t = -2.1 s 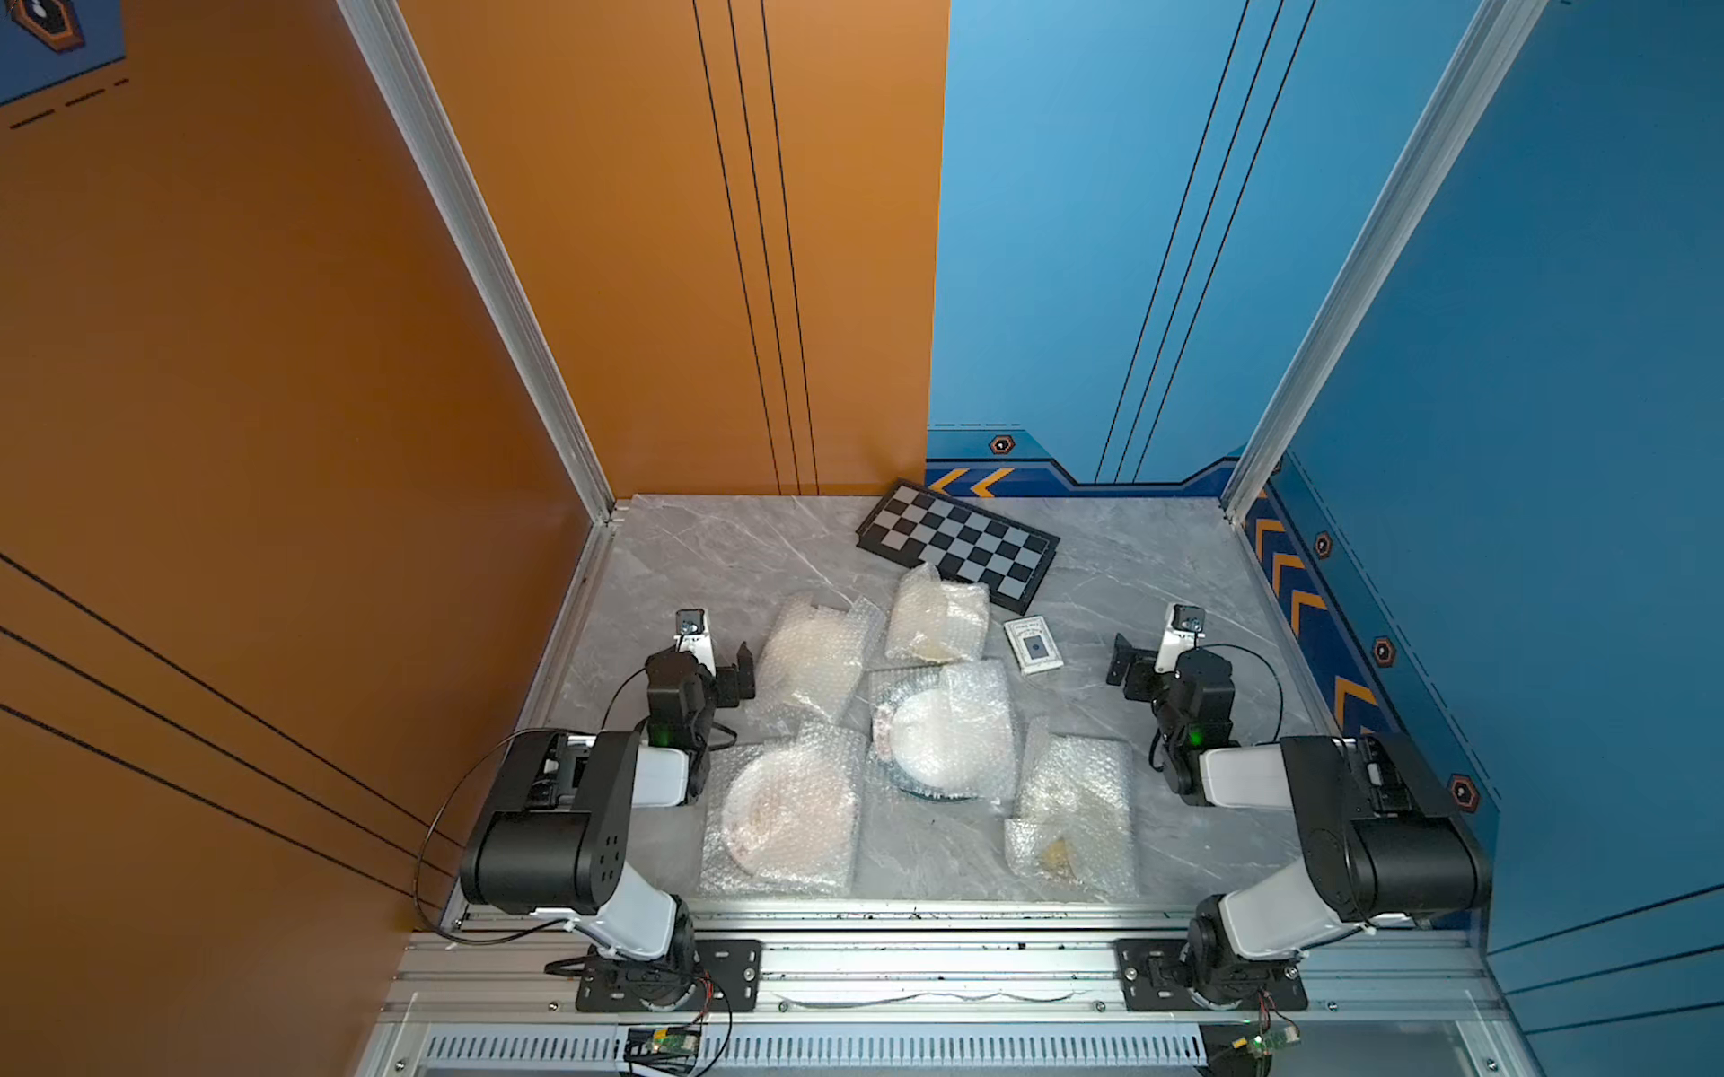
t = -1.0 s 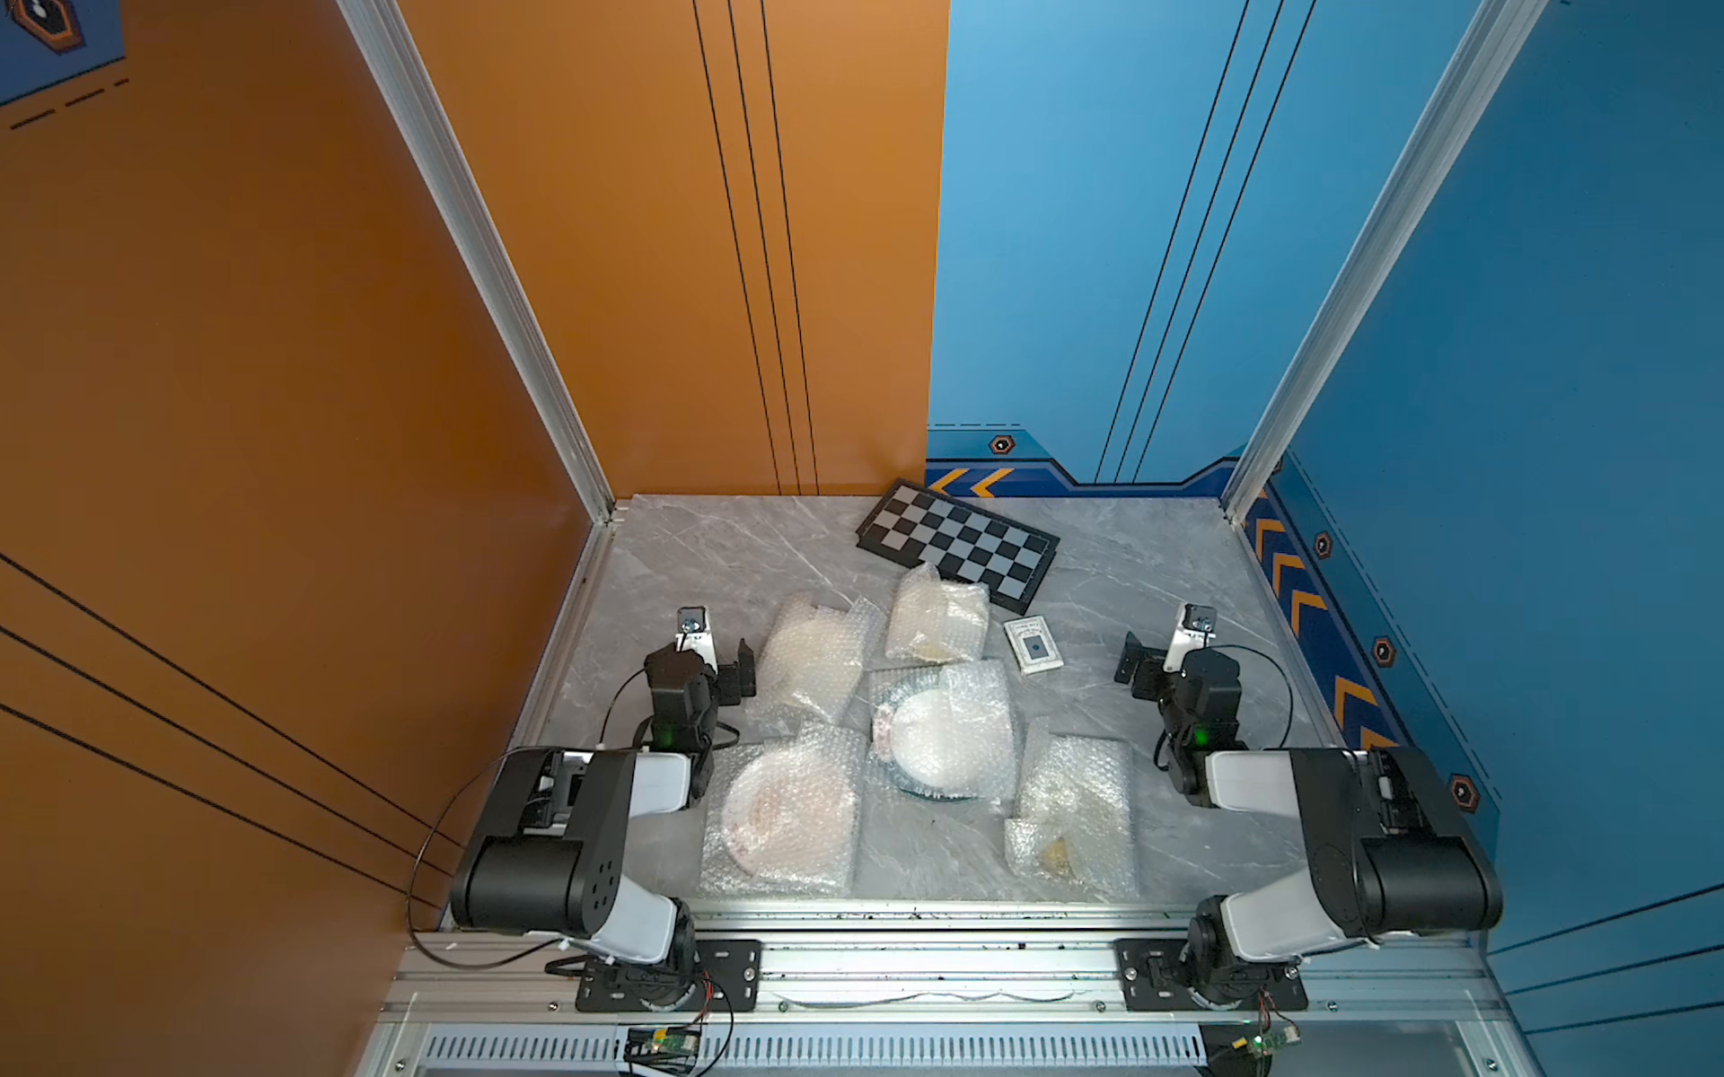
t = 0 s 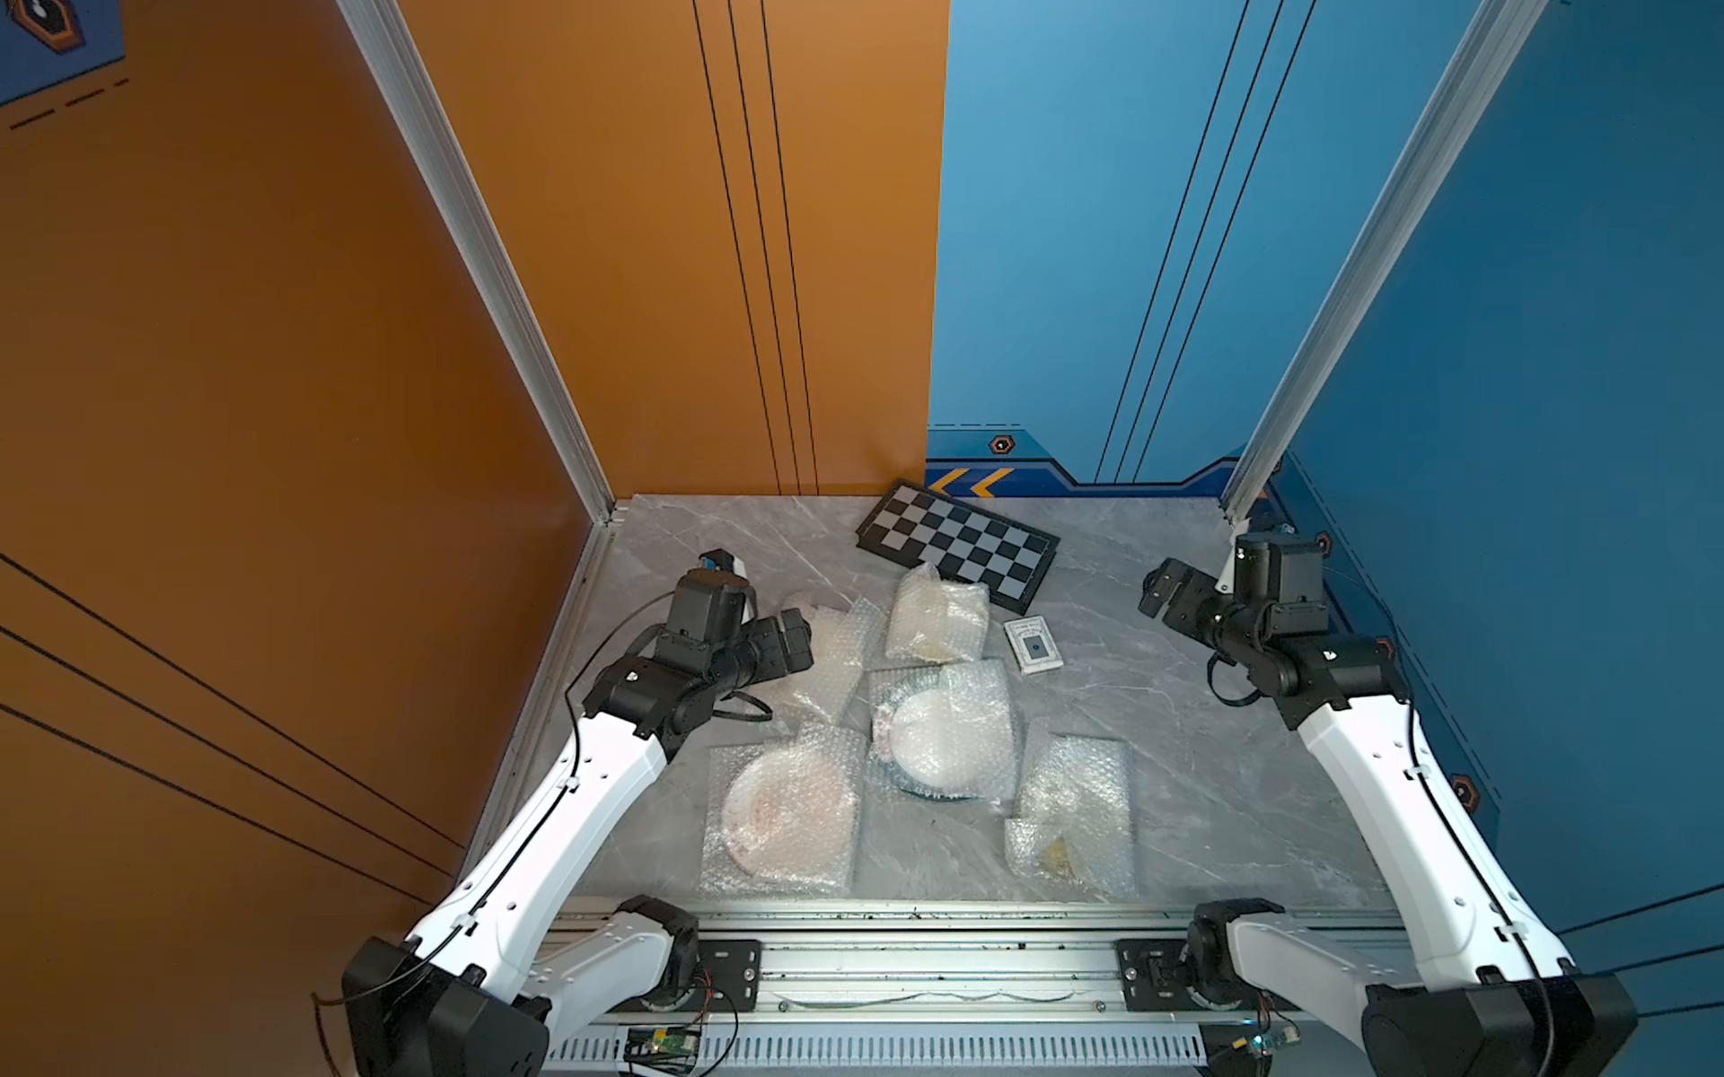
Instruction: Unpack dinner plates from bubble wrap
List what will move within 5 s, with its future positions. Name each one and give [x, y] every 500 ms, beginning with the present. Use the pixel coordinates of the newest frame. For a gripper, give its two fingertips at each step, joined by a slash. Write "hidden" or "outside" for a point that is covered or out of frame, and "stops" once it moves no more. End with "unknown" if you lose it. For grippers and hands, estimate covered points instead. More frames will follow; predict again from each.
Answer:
robot's left gripper: [739, 647]/[807, 630] [833, 695]/[904, 703] [938, 731]/[1005, 761] [985, 764]/[1046, 800] [1010, 805]/[1054, 844] [1044, 809]/[1072, 841] [1040, 826]/[1057, 848] [1047, 832]/[1047, 832] [1051, 811]/[1052, 811] [1045, 807]/[1045, 807] [1046, 798]/[1046, 798]
robot's right gripper: [1147, 579]/[1215, 612] [1105, 702]/[1177, 725] [1108, 795]/[1161, 813] [1102, 819]/[1153, 848] [1109, 800]/[1152, 839] [1109, 802]/[1150, 842] [1113, 800]/[1154, 843] [1108, 817]/[1149, 859] [1103, 850]/[1150, 884] [1099, 855]/[1153, 879] [1110, 795]/[1158, 831]

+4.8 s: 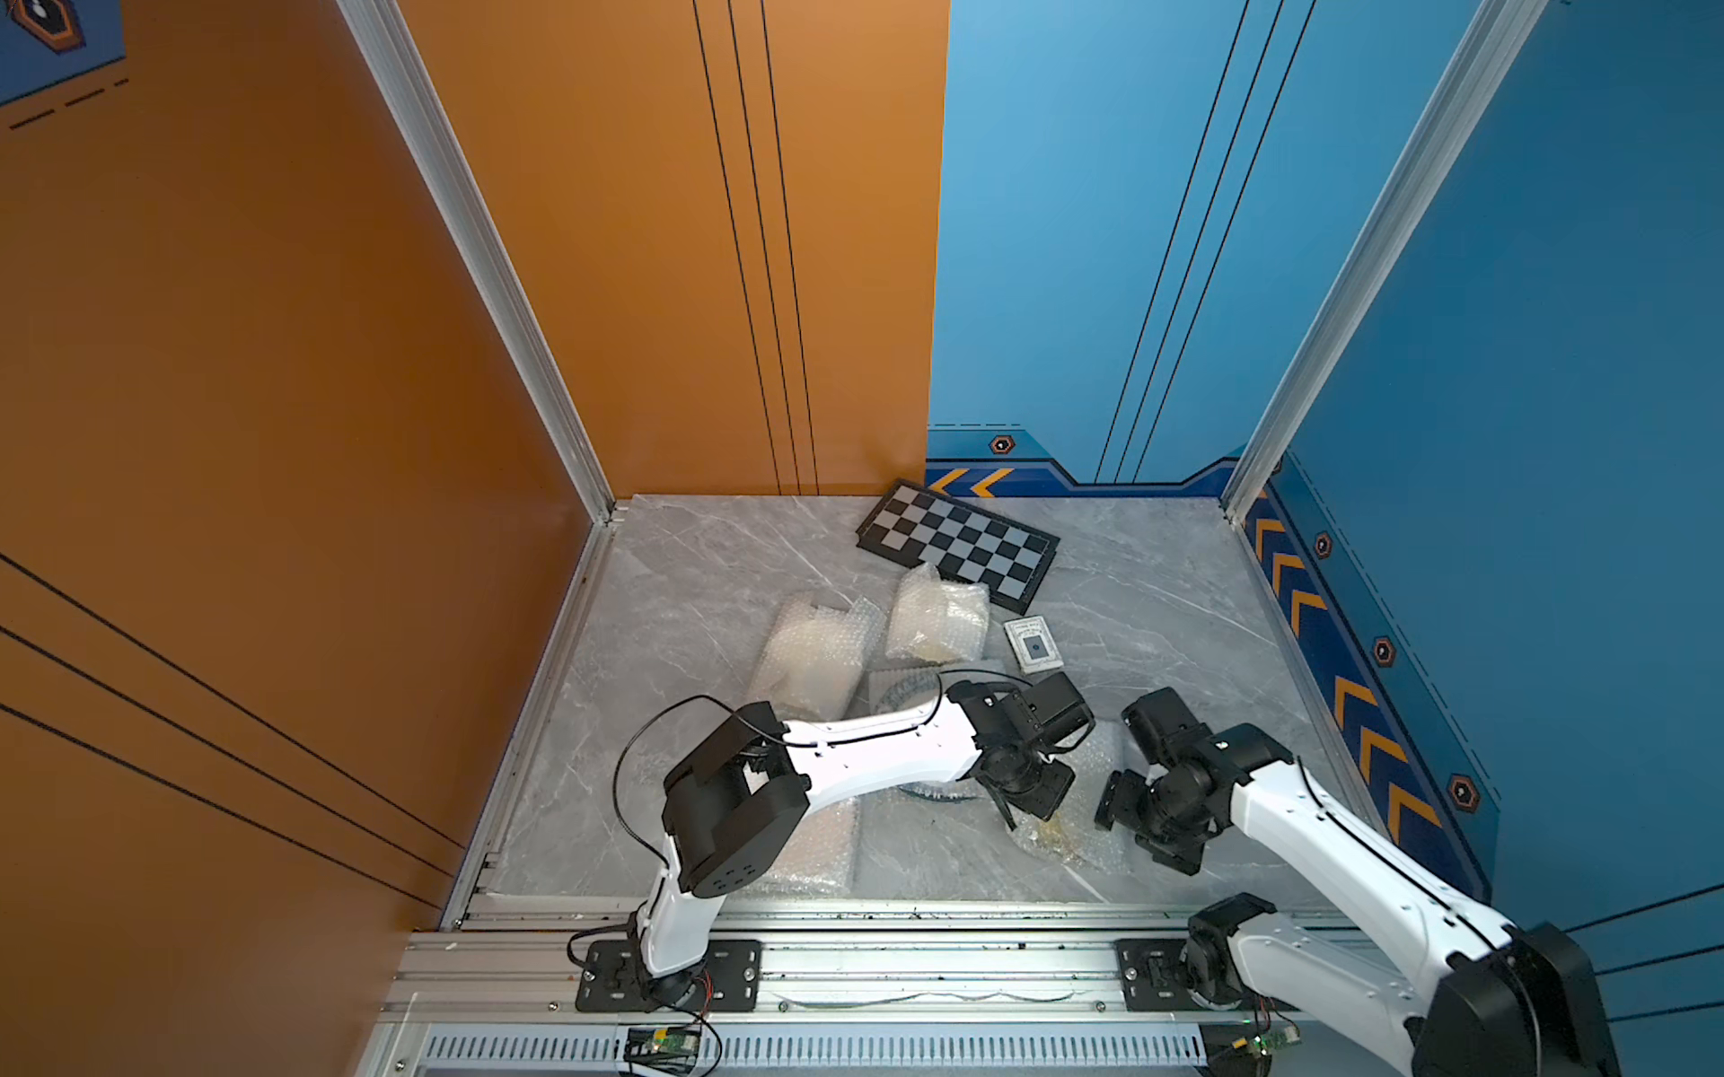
robot's left gripper: [1044, 798]/[1044, 798] [1047, 799]/[1048, 799] [1036, 801]/[1037, 801] [1030, 804]/[1031, 805] [1029, 806]/[1030, 806] [1032, 801]/[1032, 801] [1033, 788]/[1034, 788] [1035, 785]/[1036, 785] [1019, 762]/[1020, 762] [1021, 762]/[1025, 762] [1041, 744]/[1092, 773]
robot's right gripper: [1099, 826]/[1152, 857] [1116, 794]/[1160, 829] [1116, 791]/[1144, 820] [1105, 786]/[1120, 804] [1114, 787]/[1115, 788] [1135, 813]/[1144, 822] [1087, 788]/[1094, 793] [1059, 826]/[1061, 827] [1054, 818]/[1055, 818] [1055, 811]/[1056, 812] [1080, 795]/[1085, 800]

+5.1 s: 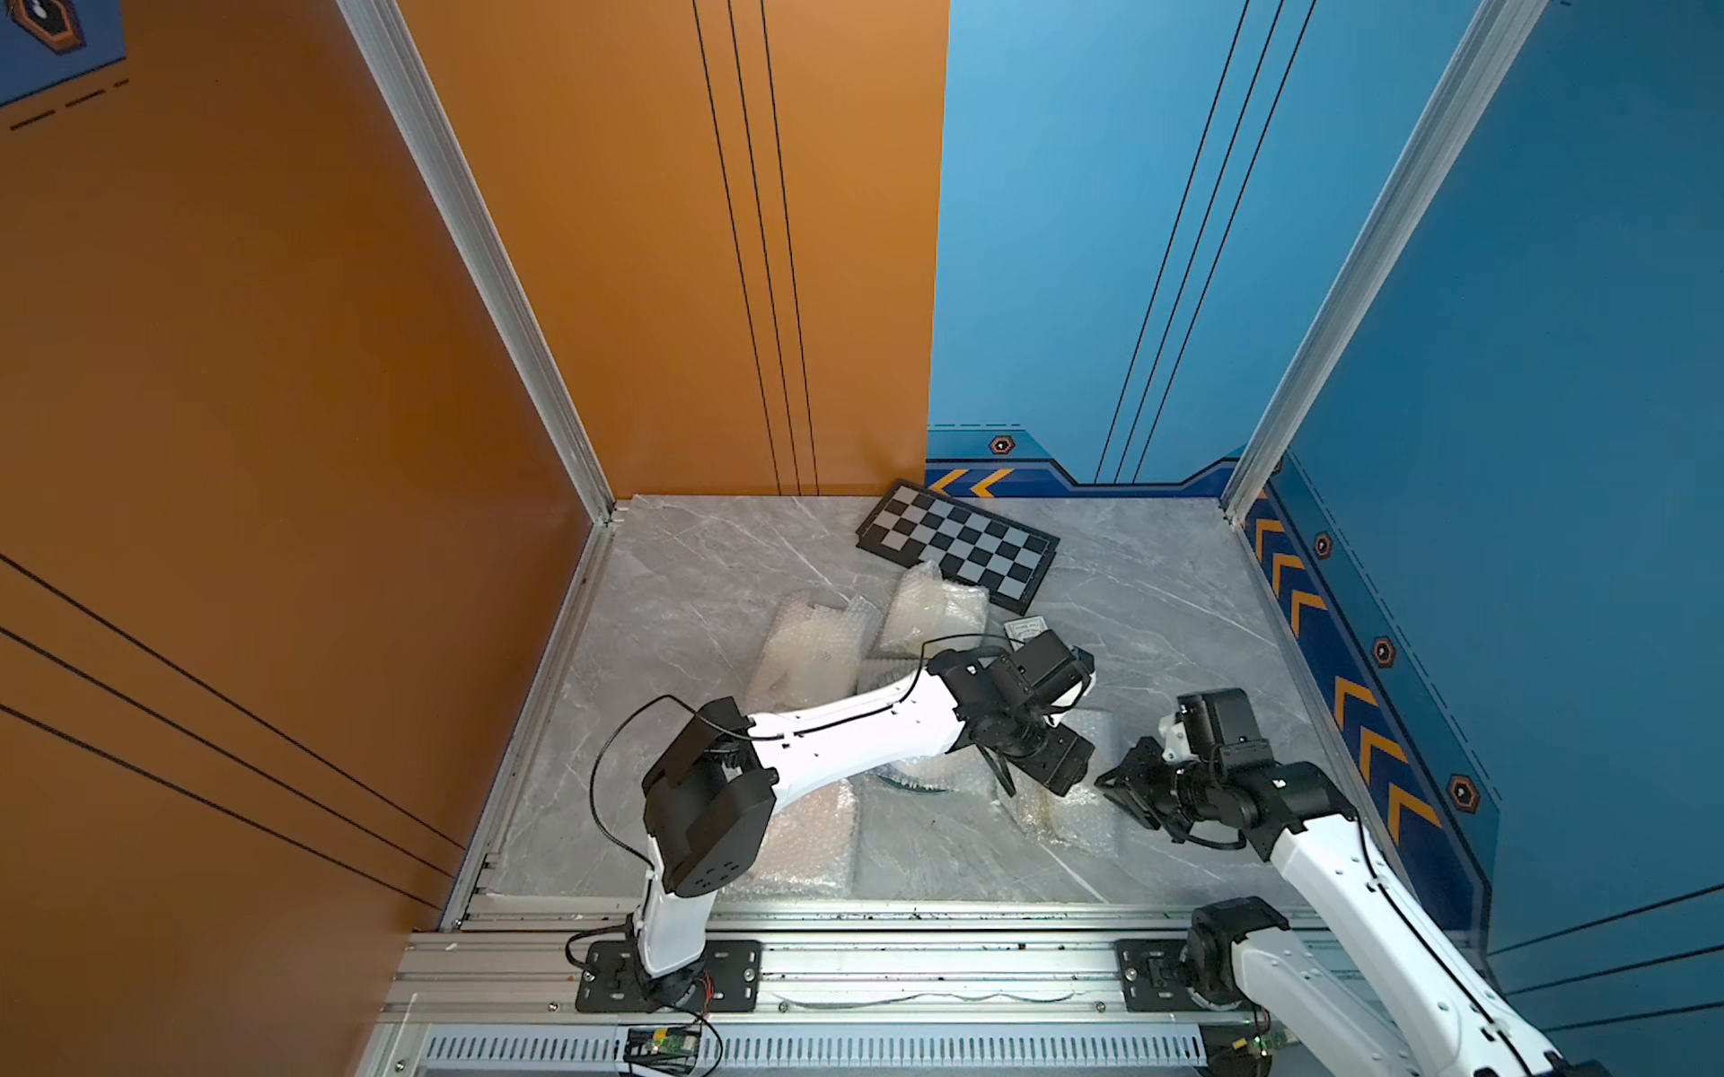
robot's left gripper: [1035, 743]/[1084, 776] [1027, 743]/[1063, 787] [1049, 764]/[1057, 777] [1051, 767]/[1051, 768] [1043, 743]/[1044, 743] [1037, 711]/[1038, 711] [1029, 702]/[1030, 703] [984, 681]/[1030, 688] [930, 676]/[985, 690] [881, 692]/[938, 704] [882, 693]/[938, 704]
robot's right gripper: [1096, 783]/[1104, 793] [1113, 786]/[1134, 812] [1107, 782]/[1124, 804] [1085, 819]/[1086, 820] [1081, 816]/[1081, 817] [1081, 811]/[1082, 812] [1098, 807]/[1098, 809] [1109, 765]/[1137, 801] [1065, 736]/[1141, 756] [1055, 750]/[1130, 752] [1088, 781]/[1166, 787]

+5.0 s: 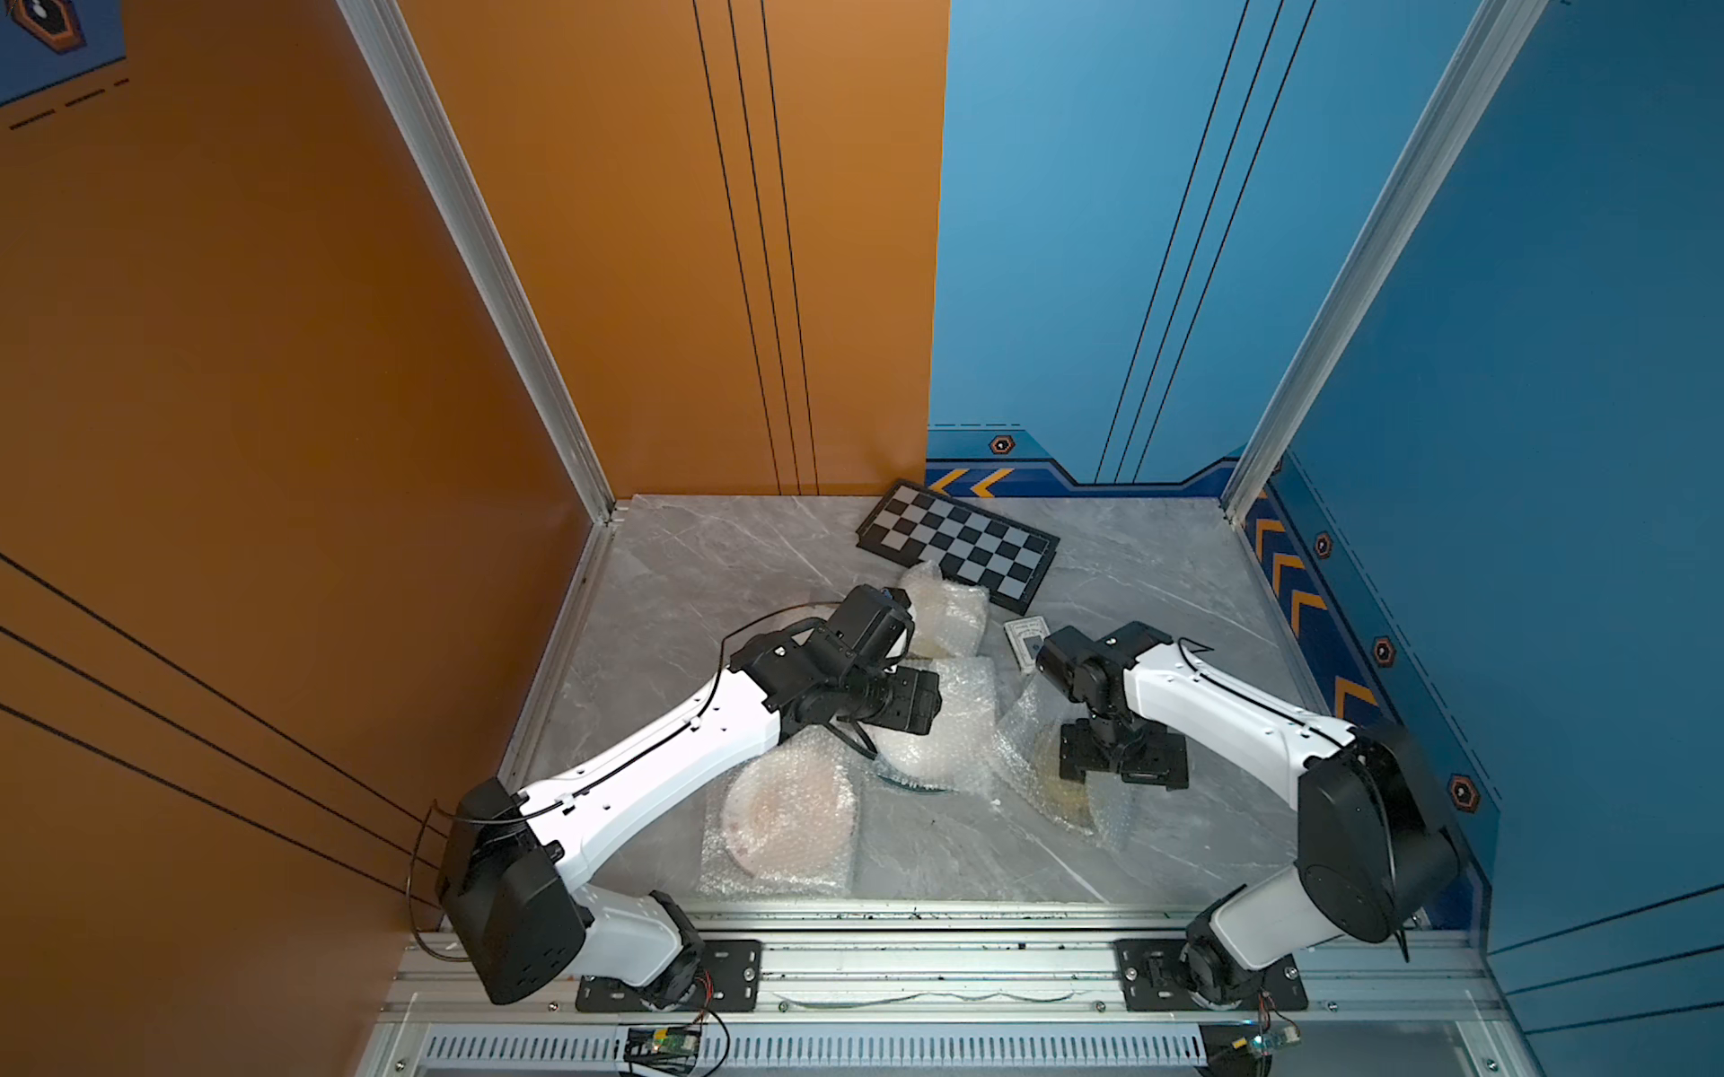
yellow patterned plate: [1080, 770] [1080, 770] [1080, 770] [1080, 770] [1082, 772] [1083, 771] [1092, 772] [1101, 769] [1114, 759] stops
clear bubble wrap sheet: [1072, 762] [1086, 767] [1086, 767] [1087, 769] [1088, 770] [1093, 770] [1107, 774] [1121, 774] [1136, 771] stops
robot's left gripper: [882, 693]/[938, 704] [935, 700]/[991, 717] [950, 721]/[1003, 739] [931, 729]/[986, 744] [928, 734]/[982, 749] [919, 744]/[972, 757] [951, 756]/[1004, 771] [1027, 796]/[1078, 817] [1052, 774]/[1100, 789] [1042, 719]/[1089, 731] [1000, 730]/[1050, 748]
robot's right gripper: [1088, 781]/[1166, 787] [1150, 798]/[1231, 841] [1087, 709]/[1147, 748] [1073, 740]/[1120, 786] [1033, 735]/[1079, 771] [1070, 730]/[1101, 773] [1108, 717]/[1137, 768] [1145, 701]/[1176, 759] [1174, 708]/[1219, 771] [1195, 732]/[1250, 799] [1178, 776]/[1233, 841]

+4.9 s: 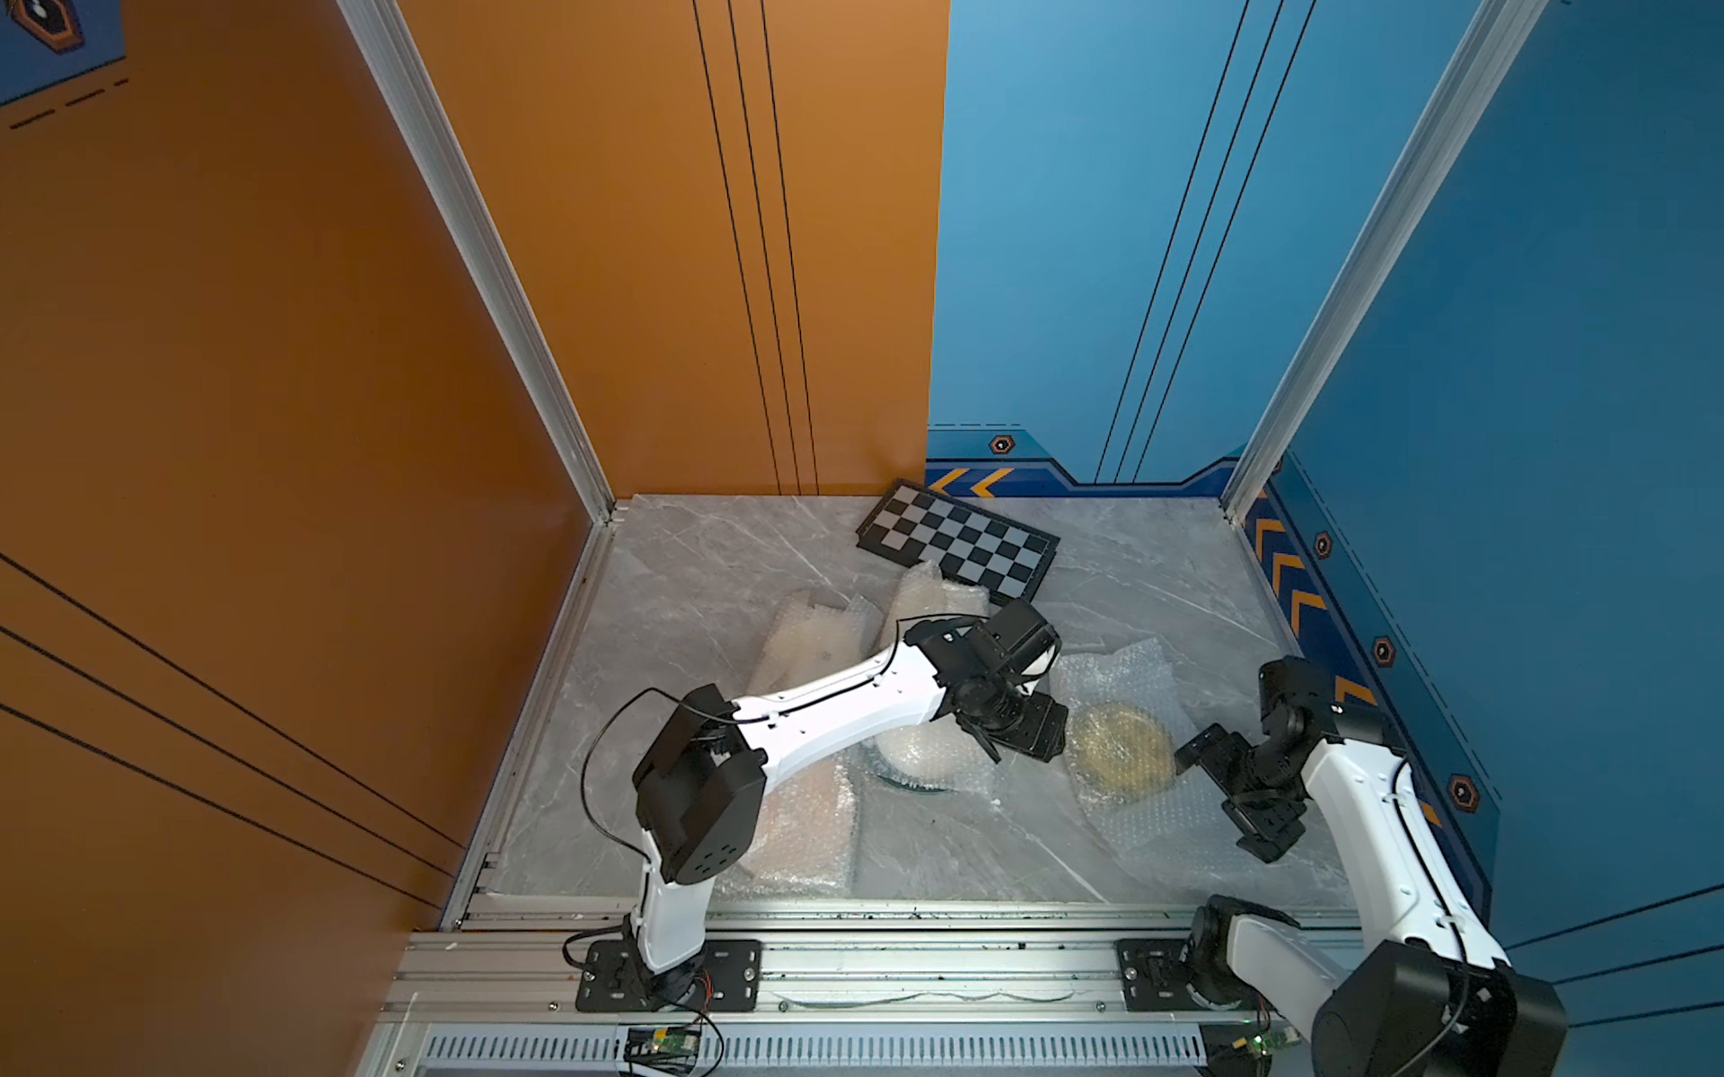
clear bubble wrap sheet: [1142, 762] [1140, 760] [1139, 759] [1137, 757] [1130, 754] [1121, 750] [1112, 747] [1098, 746] [1092, 747] [1101, 749] [1116, 750]
robot's left gripper: [1013, 731]/[1062, 748] [971, 738]/[1020, 754] [959, 740]/[1009, 756] [954, 745]/[1003, 759] [953, 739]/[1003, 752] [949, 736]/[999, 746] [924, 733]/[974, 738] [861, 751]/[910, 748] [845, 745]/[894, 740] [847, 738]/[896, 732] [948, 678]/[999, 679]
robot's right gripper: [1181, 774]/[1236, 839] [1179, 774]/[1219, 826] [1177, 772]/[1205, 810] [1175, 792]/[1189, 811] [1171, 810]/[1172, 811] [1170, 790]/[1171, 791] [1105, 761]/[1106, 761] [1041, 782]/[1042, 781] [1022, 798]/[1025, 795] [1000, 837]/[1035, 801] [1145, 729]/[1199, 764]

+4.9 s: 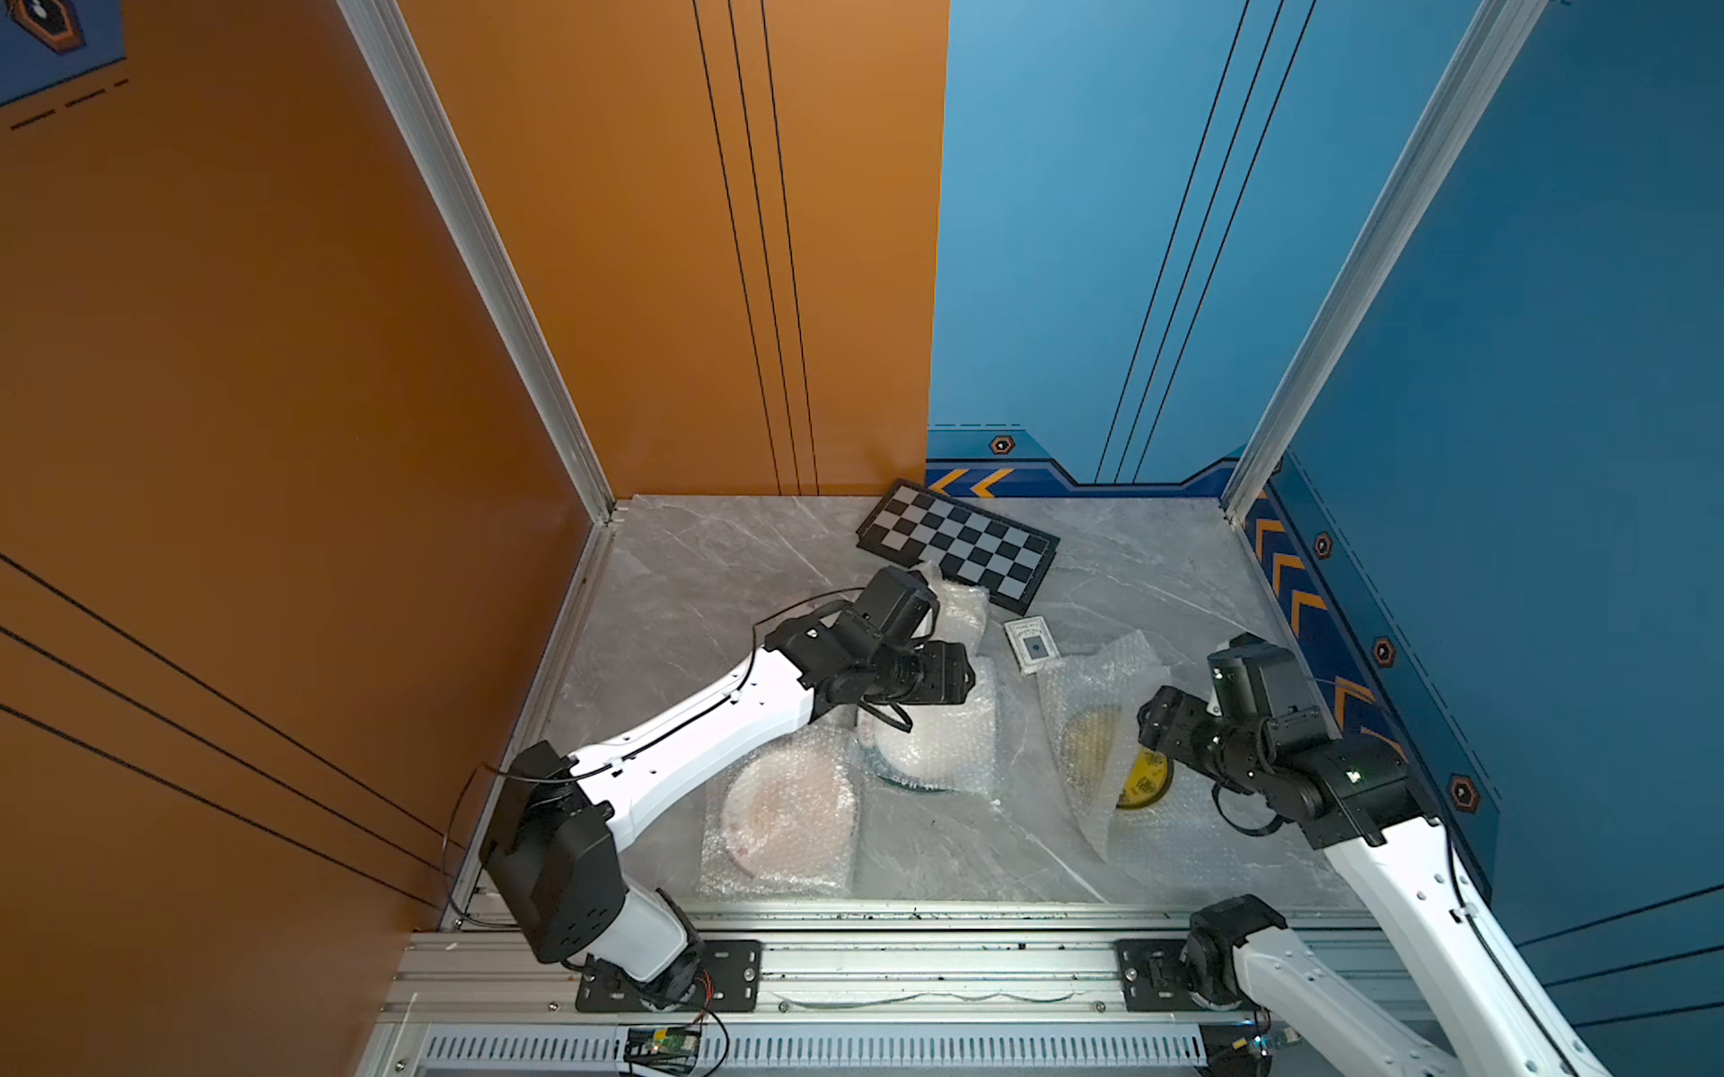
robot's left gripper: [922, 682]/[973, 681] [1016, 681]/[1068, 688] [1023, 694]/[1074, 701] [1005, 645]/[1053, 635] [1016, 655]/[1061, 638] [1032, 672]/[1075, 657] [1035, 692]/[1076, 682] [1003, 672]/[1048, 670] [1054, 687]/[1055, 687] [1045, 694]/[1045, 694] [1036, 694]/[1037, 694]
robot's right gripper: [1137, 714]/[1195, 741] [1111, 726]/[1153, 761] [1131, 732]/[1133, 733] [1046, 748]/[1047, 748] [1024, 759]/[1025, 758] [1001, 773]/[1002, 772] [997, 771]/[998, 770] [998, 768]/[999, 767] [1002, 768]/[1004, 767] [1054, 731]/[1106, 724] [1139, 725]/[1143, 729]

